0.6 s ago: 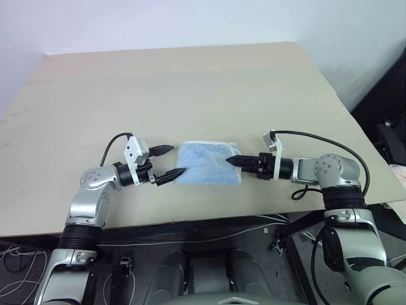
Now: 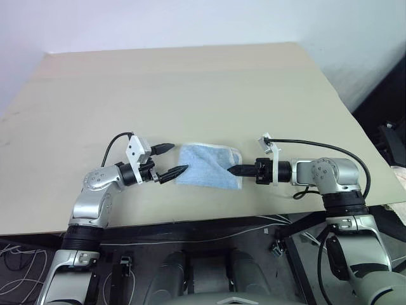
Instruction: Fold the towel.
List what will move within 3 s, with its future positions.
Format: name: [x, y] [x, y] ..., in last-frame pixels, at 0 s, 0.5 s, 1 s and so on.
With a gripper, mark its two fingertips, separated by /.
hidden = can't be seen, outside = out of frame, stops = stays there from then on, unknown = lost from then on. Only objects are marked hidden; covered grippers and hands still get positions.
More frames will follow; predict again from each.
light blue towel: [209, 166] [237, 112] [290, 85] [299, 110] [299, 112] [296, 111] [294, 110]
left gripper: [175, 145]/[188, 166] [178, 134]/[192, 153] [181, 131]/[196, 150] [181, 132]/[195, 151] [183, 132]/[197, 151] [182, 129]/[196, 148] [178, 135]/[191, 152]
right gripper: [227, 170]/[228, 171] [250, 111]/[251, 114] [295, 79]/[293, 83] [308, 113]/[306, 117] [304, 123]/[298, 127] [293, 125]/[275, 130] [270, 133]/[251, 145]

